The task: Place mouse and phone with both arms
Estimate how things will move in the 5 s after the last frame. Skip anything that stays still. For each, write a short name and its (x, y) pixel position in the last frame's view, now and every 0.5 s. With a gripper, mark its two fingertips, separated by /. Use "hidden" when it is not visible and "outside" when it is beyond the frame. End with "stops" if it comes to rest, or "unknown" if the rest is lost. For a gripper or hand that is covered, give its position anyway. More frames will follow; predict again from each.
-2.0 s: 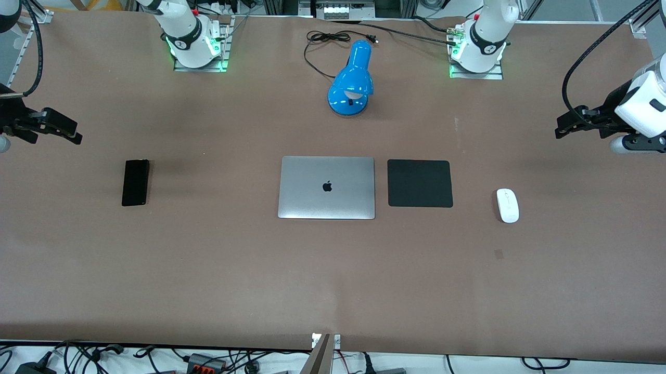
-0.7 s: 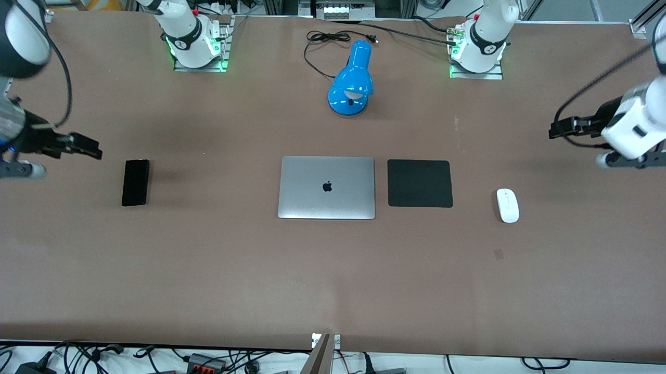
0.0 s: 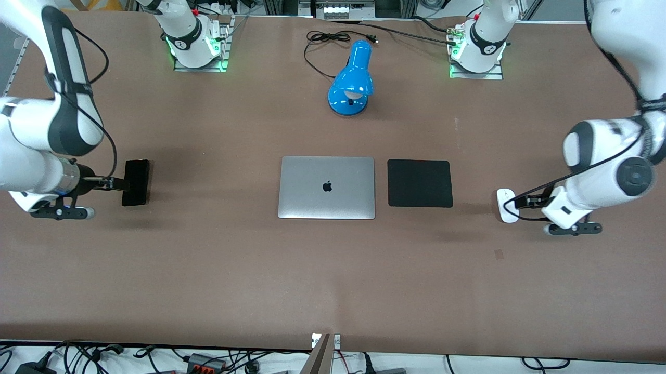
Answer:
black smartphone: (135, 183) (135, 183) (135, 183) (135, 183) (135, 183) (135, 183) (135, 183) (135, 182) (156, 185) (203, 189) (240, 190)
white computer mouse: (508, 205) (508, 205) (507, 205) (495, 203) (460, 190) hidden hidden (423, 187) stops
robot's left gripper: (517, 206)/(547, 205) (497, 207)/(524, 206) (496, 206)/(515, 206) (496, 207)/(514, 208) (460, 193)/(480, 194) (418, 187)/(437, 187) (413, 188)/(430, 188) (409, 188)/(436, 187) (457, 199)/(490, 199) (532, 177)/(572, 181) (558, 174)/(598, 176)
robot's right gripper: (95, 186)/(127, 187) (107, 184)/(137, 185) (113, 183)/(141, 184) (118, 184)/(145, 184) (119, 183)/(145, 182) (121, 182)/(147, 181) (124, 182)/(146, 181) (126, 181)/(147, 180) (133, 187)/(155, 184) (196, 189)/(218, 188) (228, 188)/(250, 189)

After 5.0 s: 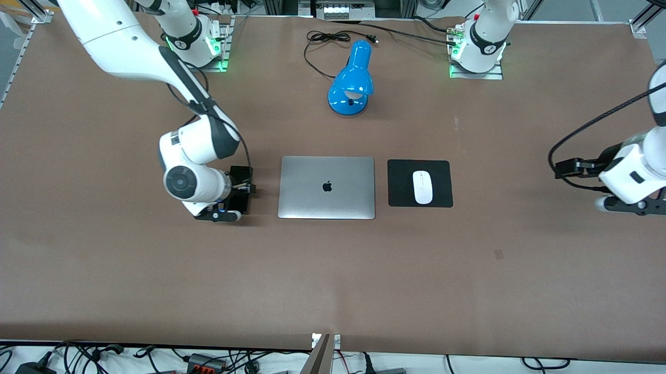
black smartphone: (239, 190) (254, 188) stops
robot's left gripper: (557, 174)/(597, 177) (570, 160)/(610, 162) (574, 160)/(614, 161) (569, 160)/(611, 162) (568, 161)/(609, 163) (573, 161)/(616, 164) (568, 158)/(613, 161) (567, 133)/(611, 134) (559, 134)/(603, 135) stops
robot's right gripper: (227, 188)/(248, 189) (242, 187)/(263, 187) (246, 186)/(267, 186) (232, 193)/(261, 193) (187, 193)/(223, 193) (101, 198)/(140, 201) (21, 186)/(66, 188) (23, 163)/(67, 165) (38, 138)/(80, 139) stops

